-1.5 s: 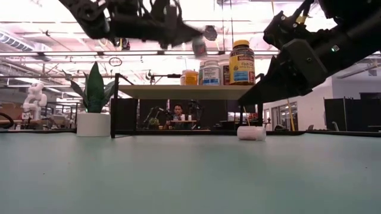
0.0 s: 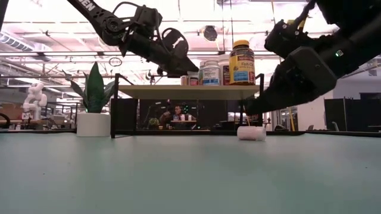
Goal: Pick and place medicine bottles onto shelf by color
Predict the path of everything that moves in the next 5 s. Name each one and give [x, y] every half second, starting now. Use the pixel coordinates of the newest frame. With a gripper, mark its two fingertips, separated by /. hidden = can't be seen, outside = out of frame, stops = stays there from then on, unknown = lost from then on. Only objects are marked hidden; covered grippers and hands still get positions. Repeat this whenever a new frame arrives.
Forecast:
translucent white bottle: [251, 133] [251, 133] [251, 133] [251, 133] [251, 133] [251, 131] [251, 128] [250, 121] [249, 112] [248, 104] [244, 105]
robot's left gripper: [193, 74]/[199, 71] [191, 74]/[200, 70] [174, 64]/[182, 59] [167, 65]/[173, 63] [170, 69]/[176, 62] [177, 79]/[183, 75] [180, 85]/[185, 84] [206, 113]/[211, 122] [224, 113]/[228, 126] [231, 106]/[235, 118] [238, 98]/[243, 106]
robot's right gripper: [245, 113]/[247, 113] [253, 119]/[253, 121] [266, 93]/[269, 92] [259, 120]/[263, 117] [257, 136]/[261, 131] [256, 140]/[259, 138] [255, 136]/[257, 137] [264, 115]/[265, 124] [265, 102]/[266, 115] [261, 105]/[263, 117] [254, 106]/[255, 117]

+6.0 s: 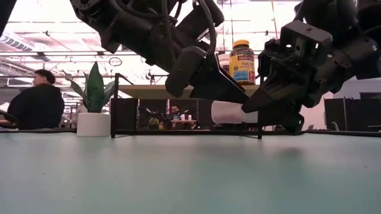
translucent white bottle: [235, 112] [234, 111] [234, 111] [234, 112] [235, 109] [236, 108] [244, 94] [249, 86] hidden hidden hidden
robot's left gripper: [244, 92]/[247, 100] [246, 93]/[247, 99] [246, 97]/[246, 100] [243, 101]/[242, 109] [233, 112]/[230, 125] [236, 110]/[235, 117] [242, 103]/[242, 107] [258, 80]/[255, 77] [267, 5]/outside outside outside
robot's right gripper: [241, 110]/[243, 123] [243, 108]/[243, 121] [242, 108]/[243, 120] [244, 110]/[244, 122] [244, 109]/[244, 121] [245, 108]/[243, 119] [253, 100]/[244, 109] [285, 54]/[260, 71] outside outside outside

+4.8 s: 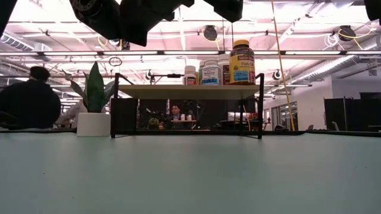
translucent white bottle: hidden hidden hidden hidden hidden [337, 147] [336, 147] [334, 147] [322, 146] [284, 91] hidden
robot's left gripper: outside outside outside [261, 79]/[260, 72] [238, 101]/[238, 100] [238, 96]/[239, 93] [239, 95]/[239, 93] [239, 95]/[239, 93] [238, 96]/[239, 93] [238, 97]/[238, 95] [238, 57]/[237, 47]
robot's right gripper: outside outside outside outside [271, 66]/[262, 72] [336, 55]/[302, 71] [358, 96]/[298, 113] outside/[309, 156] [353, 166]/[316, 164] [332, 137]/[301, 137] [288, 18]/[270, 32]

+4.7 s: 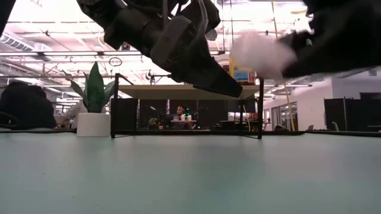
translucent white bottle: [263, 55] hidden hidden [254, 2] [253, 1] [252, 0] [237, 19] [198, 40] [183, 63] [176, 72] [171, 75]
robot's left gripper: [240, 93]/[240, 91] outside outside outside outside outside [252, 1]/outside [201, 35]/[205, 32] [187, 65]/[192, 63] [178, 70]/[184, 69] [171, 74]/[177, 72]
robot's right gripper: [284, 82]/[265, 86] outside/[275, 14] outside outside outside/[239, 16] outside [252, 26]/[233, 48] [250, 83]/[247, 98] [249, 86]/[247, 100] [251, 91]/[248, 104] [246, 90]/[245, 103]

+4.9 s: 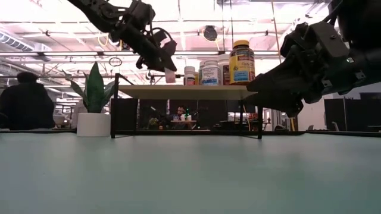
translucent white bottle: [170, 74] [171, 80] stops
robot's left gripper: [171, 73]/[177, 72] [172, 81]/[178, 79] [173, 82]/[178, 81] [172, 80]/[181, 78] [156, 63]/[164, 60] [149, 45]/[148, 39] [111, 15]/[109, 12] [102, 25]/[101, 24] [100, 31]/[99, 31] [94, 37]/[94, 37] [88, 35]/[87, 35]
robot's right gripper: [247, 90]/[246, 103] [246, 91]/[245, 104] [246, 91]/[245, 104] [247, 92]/[246, 105] [252, 103]/[250, 114] [250, 61]/[239, 71] [252, 3]/[252, 3] [292, 0]/[292, 0] [292, 14]/[292, 14] [300, 16]/[300, 16] [308, 17]/[308, 17]

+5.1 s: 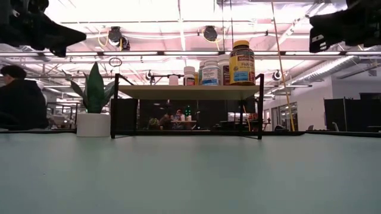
robot's left gripper: [87, 37]/[86, 36] [85, 43]/[84, 43] [87, 49]/[87, 49] [87, 49]/[87, 49] [82, 45]/[81, 44] stops
robot's right gripper: [311, 18]/[311, 18] [316, 24]/[316, 24] [317, 27]/[317, 27] [317, 31]/[317, 31] [322, 43]/[322, 43] [331, 57]/[331, 57] [328, 38]/[328, 38] [316, 14]/[316, 14] [315, 23]/[315, 23] [316, 35]/[316, 35] [320, 35]/[320, 35]

